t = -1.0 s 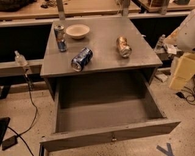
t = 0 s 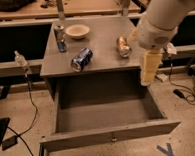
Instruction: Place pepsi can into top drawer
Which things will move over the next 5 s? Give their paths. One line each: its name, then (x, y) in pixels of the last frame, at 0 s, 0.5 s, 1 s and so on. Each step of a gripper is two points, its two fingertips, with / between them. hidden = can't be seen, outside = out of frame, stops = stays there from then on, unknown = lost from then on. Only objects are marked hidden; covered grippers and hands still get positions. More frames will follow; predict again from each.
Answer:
blue pepsi can: (82, 59) (82, 59) (82, 59) (82, 59) (82, 59) (82, 60) (82, 60) (81, 59) (76, 55) (72, 47) (73, 48)
robot gripper with yellow fingers: (145, 84)/(128, 40) (122, 76)/(96, 40) (117, 70)/(86, 40) (108, 65)/(73, 43) (97, 64)/(64, 50) (95, 66)/(67, 54) (92, 68)/(71, 58) (88, 68)/(71, 59) (81, 63)/(67, 54) (76, 57)/(62, 46) (76, 58)/(63, 47)

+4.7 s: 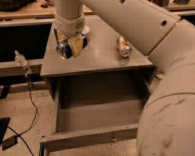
blue pepsi can: (72, 46) (73, 48) (76, 65) (80, 90) (84, 114) (86, 112) (94, 113) (103, 112) (108, 111) (111, 110) (110, 113)
robot gripper with yellow fingers: (76, 57)/(62, 46) (77, 59)/(64, 47) (79, 77)/(68, 64) (82, 101)/(73, 88) (85, 126)/(77, 112) (87, 124)/(79, 110) (94, 123)/(90, 110) (102, 122)/(101, 109) (106, 120)/(106, 108) (109, 119)/(109, 107) (113, 120)/(110, 98)

